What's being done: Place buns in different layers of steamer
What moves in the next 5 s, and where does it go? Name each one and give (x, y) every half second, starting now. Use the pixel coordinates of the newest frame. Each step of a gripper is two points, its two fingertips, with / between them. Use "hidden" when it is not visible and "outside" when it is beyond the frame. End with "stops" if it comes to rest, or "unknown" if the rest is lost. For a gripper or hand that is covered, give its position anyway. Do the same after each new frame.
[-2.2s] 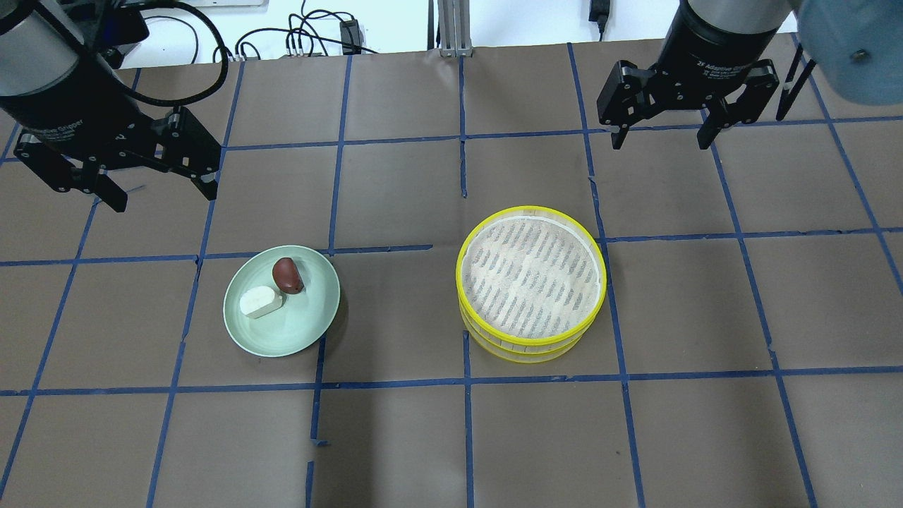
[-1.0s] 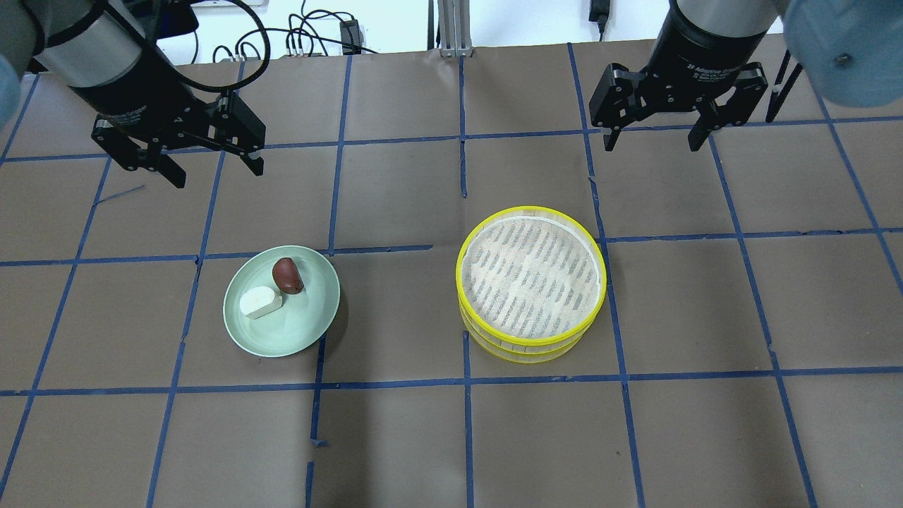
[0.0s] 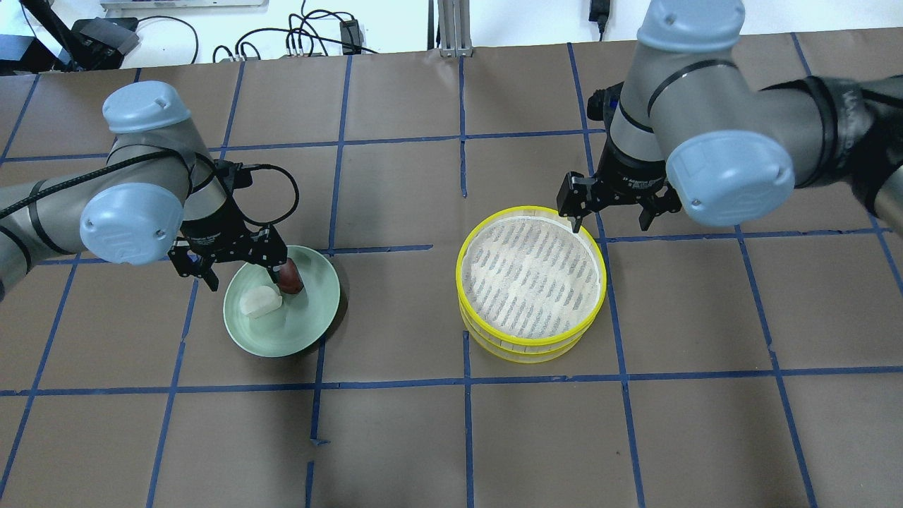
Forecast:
white bun: (260, 301) (260, 301) (260, 301) (260, 301) (260, 301) (260, 301) (260, 301) (256, 293) (269, 258) (325, 232) (412, 232)
yellow-rimmed steamer layer: (531, 279) (531, 279) (531, 279) (531, 274) (558, 247) (597, 220) (658, 219) (705, 229) stops
robot's left gripper: (222, 286)/(278, 279) (208, 307)/(263, 305) (217, 296)/(270, 294) (230, 296)/(279, 296) (235, 300)/(278, 299) (236, 301)/(278, 301) (240, 305)/(278, 304) (255, 302)/(260, 302) (246, 275)/(249, 275) (336, 224)/(340, 223) (467, 225)/(471, 224)
robot's right gripper: (580, 221)/(642, 220) (576, 254)/(633, 253) (586, 257)/(621, 257) (601, 257)/(607, 257) (608, 242)/(614, 242) (672, 212)/(678, 212) (756, 210)/(762, 209) (783, 211)/(789, 211) stops

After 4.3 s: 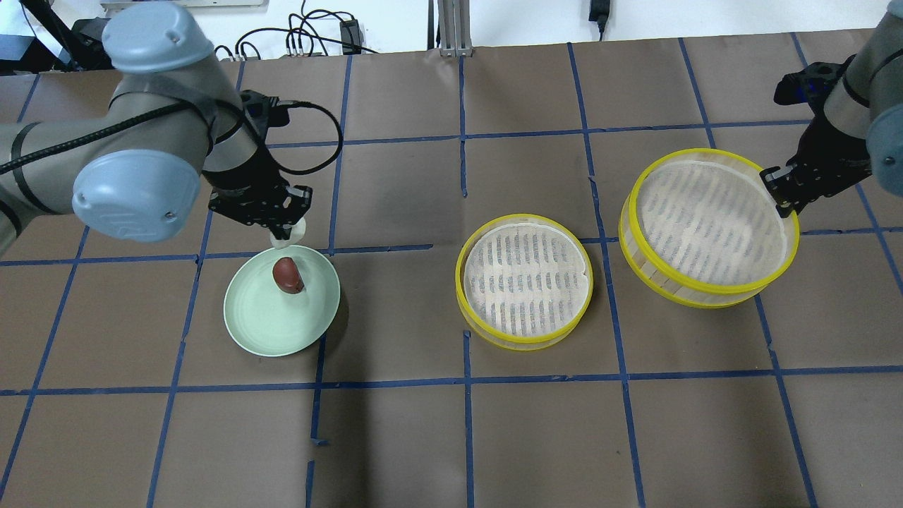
white bun: (286, 231) (373, 232) (460, 232) (526, 233) (526, 233) (526, 233) hidden hidden hidden hidden hidden
yellow-rimmed steamer layer: (708, 229) (708, 229) (708, 229) (708, 229) (701, 228) (646, 224) (570, 240) (537, 251) (532, 258) (529, 261) (526, 264)
robot's left gripper: (281, 239)/(285, 239) (416, 220)/(419, 219) (496, 238)/(499, 237) (479, 244)/(519, 229) (349, 206)/(405, 199) (226, 236)/(279, 233) (230, 270)/(281, 262) (266, 264)/(316, 254) (266, 256)/(315, 248) (262, 265)/(312, 258) (268, 278)/(312, 272)
robot's right gripper: (785, 212)/(791, 211) (785, 212)/(791, 211) (785, 212)/(791, 212) (785, 213)/(791, 212) (783, 212)/(789, 212) (724, 207)/(730, 206) (628, 220)/(634, 219) (605, 235)/(611, 234) (601, 237)/(607, 236) (598, 240)/(604, 239) (596, 242)/(602, 241)

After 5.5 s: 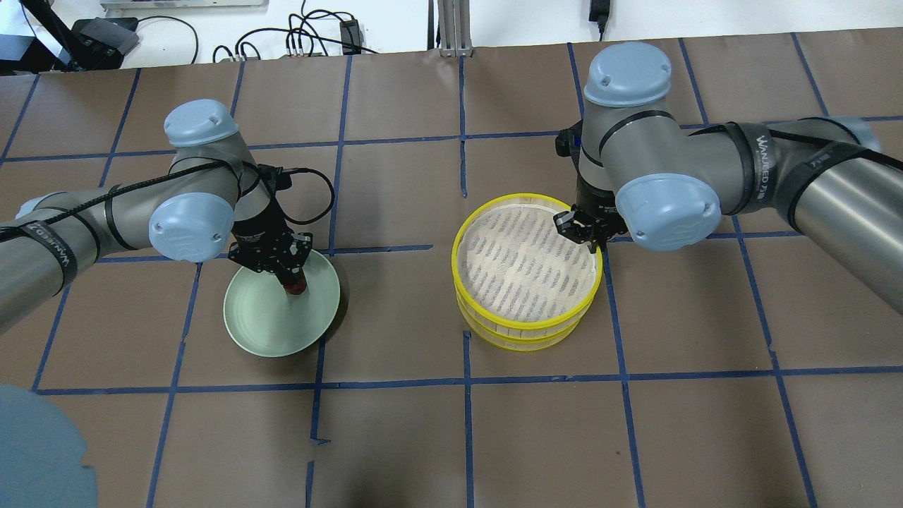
brown bun: (291, 277) (284, 269) (290, 244) (400, 205) (470, 234) (517, 269) (539, 298) (534, 307) stops
robot's left gripper: (285, 280)/(296, 279) (277, 264)/(280, 264) (294, 230)/(298, 230) (394, 204)/(397, 203) (476, 229)/(481, 227) (494, 241)/(520, 227) (435, 212)/(494, 193) (290, 192)/(351, 182) (196, 233)/(268, 224) stops
robot's right gripper: (596, 245)/(602, 244) (597, 251)/(602, 250) (595, 248)/(615, 244) (597, 212)/(661, 201) (618, 161)/(696, 156) (627, 132)/(707, 136) stops

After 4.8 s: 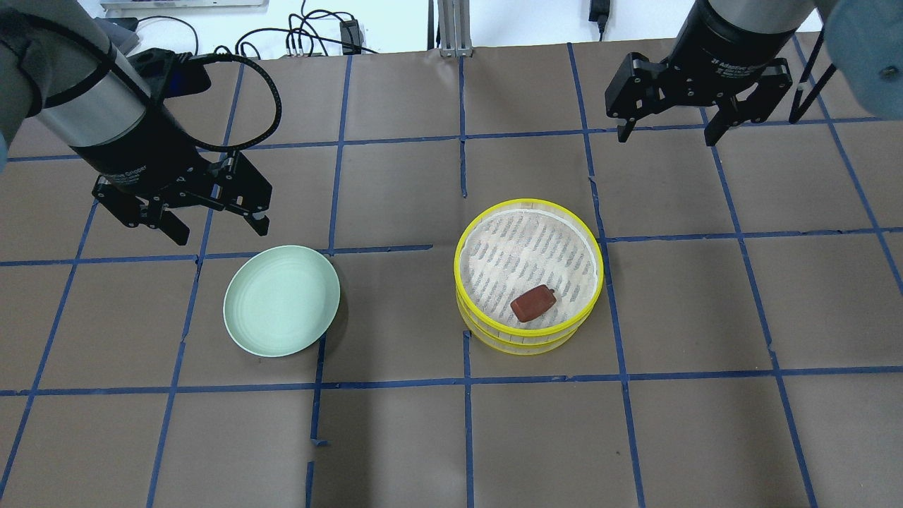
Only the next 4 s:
robot's left gripper: (192, 240)/(265, 231) (196, 224)/(267, 215) (208, 194)/(275, 186) (204, 191)/(272, 183) (190, 199)/(260, 196) stops

